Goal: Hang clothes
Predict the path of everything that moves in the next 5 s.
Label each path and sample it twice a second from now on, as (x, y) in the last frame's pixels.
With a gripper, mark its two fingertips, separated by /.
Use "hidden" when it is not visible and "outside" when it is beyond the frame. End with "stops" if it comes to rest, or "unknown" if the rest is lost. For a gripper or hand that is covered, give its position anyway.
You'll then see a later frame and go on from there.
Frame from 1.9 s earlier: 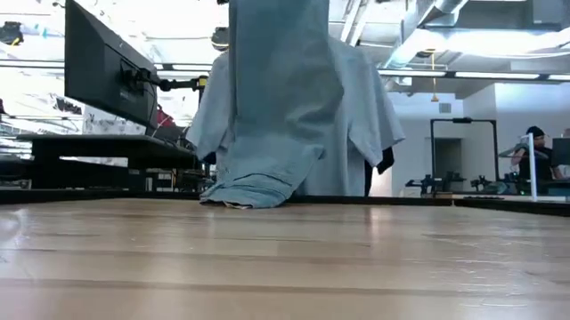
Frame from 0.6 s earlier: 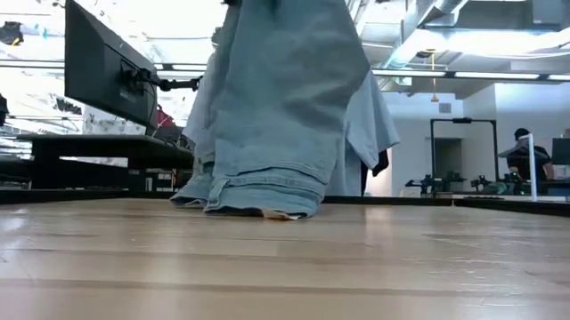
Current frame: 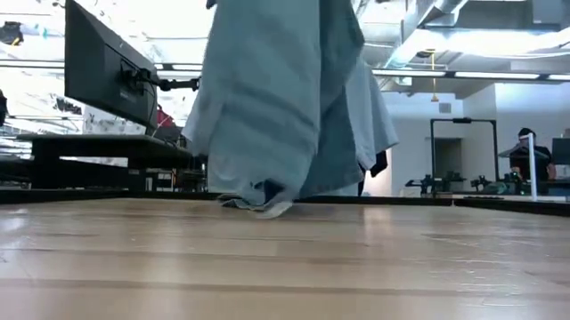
light blue jeans: (281, 96) (292, 86) (297, 76) (297, 55) (230, 46) (200, 56) (182, 105) (250, 143) (254, 147) (232, 160) (232, 160)
black trouser hanger: hidden hidden (354, 42) (367, 68) (390, 73) (383, 58) (378, 36) (361, 21) (298, 13) (365, 18) (417, 76)
left gripper: (223, 11)/(232, 7) outside outside outside outside outside outside (242, 28)/(248, 24) (224, 76)/(231, 75) (269, 42)/(276, 39) (264, 27)/(271, 24)
right gripper: outside outside (380, 31)/(385, 36) (398, 42)/(403, 48) (411, 47)/(416, 51) (409, 35)/(414, 40) (407, 16)/(412, 21) (404, 7)/(410, 11) outside outside (464, 39)/(468, 44)

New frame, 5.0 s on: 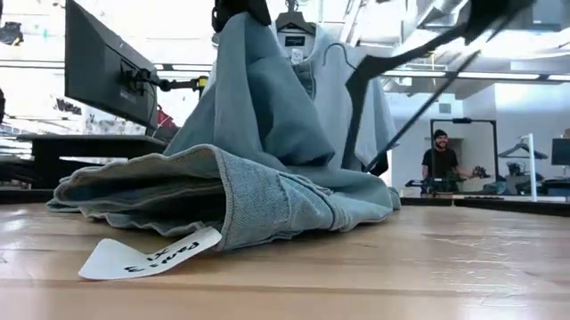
light blue jeans: (232, 160) (232, 161) (196, 182) (203, 178) (180, 176) (156, 174) (146, 170) (155, 163) (156, 164) (151, 171) (147, 178)
black trouser hanger: (417, 76) (423, 64) (441, 40) (410, 27) (422, 82) (434, 137) (443, 180) (448, 202) (450, 211) stops
left gripper: (264, 27)/(271, 24) (265, 35)/(272, 32) (266, 43)/(273, 40) (331, 41)/(339, 37) (294, 71)/(302, 68) (257, 102)/(264, 100) (235, 104)/(244, 104) (236, 65)/(252, 69) (235, 59)/(252, 61) (233, 75)/(246, 71) (232, 91)/(241, 81)
right gripper: (464, 39)/(468, 44) (489, 23)/(494, 28) outside (485, 2)/(491, 4) (502, 38)/(509, 41) (518, 74)/(526, 77) (493, 82)/(502, 87) (406, 49)/(413, 59) (367, 40)/(374, 48) (360, 47)/(367, 49) (353, 54)/(360, 51)

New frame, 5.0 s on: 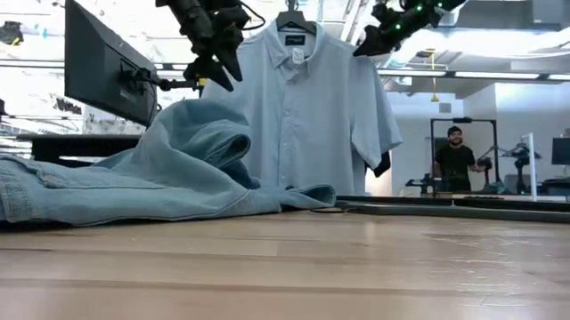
light blue button-up shirt: (297, 124) (292, 122) (292, 117) (294, 108) (289, 103) (282, 100) (275, 97) (277, 99) (276, 100) (265, 96) (245, 103)
black shirt hanger: (295, 37) (293, 35) (289, 30) (280, 17) (270, 7) (262, 3) (258, 1) (262, 3) (265, 4) (263, 1) (249, 9)
left gripper: (232, 91)/(241, 81) (231, 92)/(241, 82) (231, 91)/(241, 82) (236, 52)/(246, 43) outside outside outside outside outside outside outside
right gripper: (353, 54)/(360, 51) (339, 51)/(345, 49) (330, 42)/(335, 40) (325, 21)/(330, 20) (318, 6)/(324, 5) (314, 1)/(319, 0) outside (319, 4)/(324, 2) outside outside (346, 9)/(354, 17)

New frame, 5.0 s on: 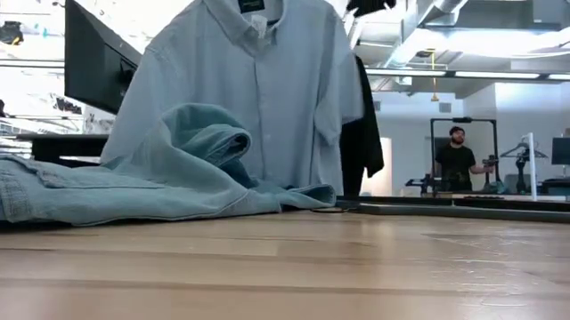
light blue button-up shirt: (245, 103) (247, 103) (266, 92) (265, 82) (252, 78) (245, 78) (253, 86) (250, 91) (246, 93) (244, 94) (239, 94)
black shirt hanger: (249, 9) (251, 8) hidden hidden hidden hidden hidden hidden hidden (258, 1) (256, 2)
right gripper: (346, 9)/(354, 17) (337, 18)/(343, 22) (357, 15)/(362, 17) (365, 19)/(370, 20) (361, 25)/(367, 26) (356, 14)/(361, 14) (359, 7)/(365, 7) (355, 1)/(362, 4) (338, 4)/(347, 12) (328, 11)/(338, 22) (333, 24)/(339, 33)

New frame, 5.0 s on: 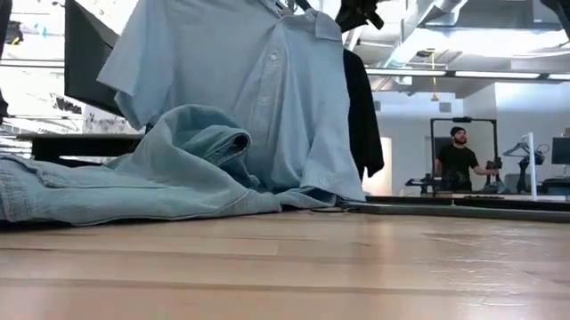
light blue button-up shirt: (239, 94) (239, 92) (232, 89) (224, 85) (226, 87) (213, 87) (223, 87) (238, 83) (248, 82) (245, 79) (241, 78)
black shirt hanger: (256, 2) (258, 0) hidden hidden hidden (236, 0) hidden hidden hidden hidden hidden
right gripper: (333, 24)/(339, 33) (342, 29)/(347, 36) (339, 26)/(345, 32) (333, 20)/(338, 25) (338, 24)/(343, 30) (323, 35)/(329, 41) (328, 32)/(334, 37) outside outside outside outside

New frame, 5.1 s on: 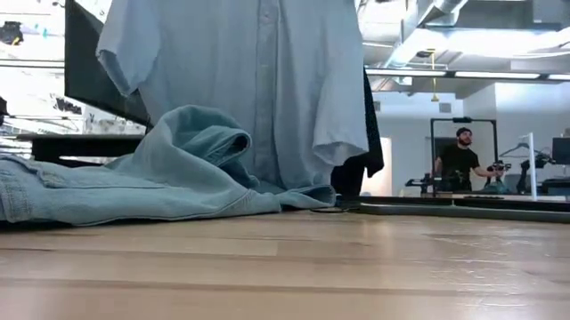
light blue button-up shirt: (240, 78) (227, 79) (221, 82) (228, 86) (235, 90) (240, 92) (258, 95) (334, 108) (330, 110) (330, 111) (333, 102)
left gripper: outside outside outside outside outside outside outside outside outside (312, 11)/(322, 11) (277, 33)/(282, 31)

